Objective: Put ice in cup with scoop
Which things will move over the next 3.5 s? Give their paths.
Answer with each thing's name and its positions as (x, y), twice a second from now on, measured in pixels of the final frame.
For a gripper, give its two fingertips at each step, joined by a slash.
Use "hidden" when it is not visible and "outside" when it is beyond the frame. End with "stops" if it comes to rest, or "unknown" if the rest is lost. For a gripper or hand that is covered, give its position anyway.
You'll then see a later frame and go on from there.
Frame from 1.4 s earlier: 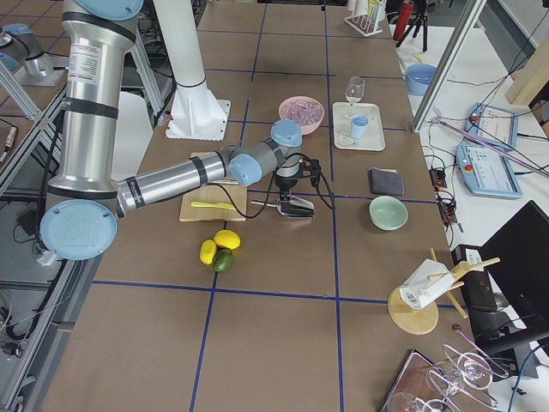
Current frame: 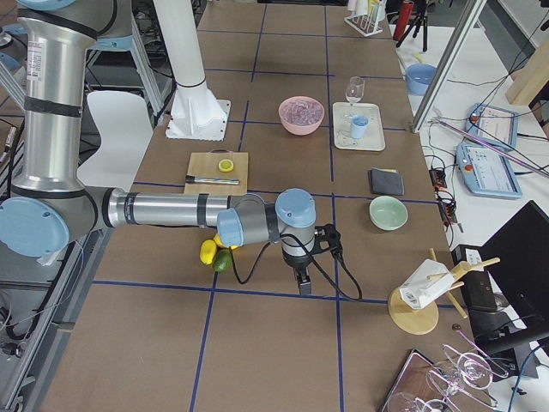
robot's right gripper: (296, 261)/(303, 289) (292, 262)/(293, 293) stops

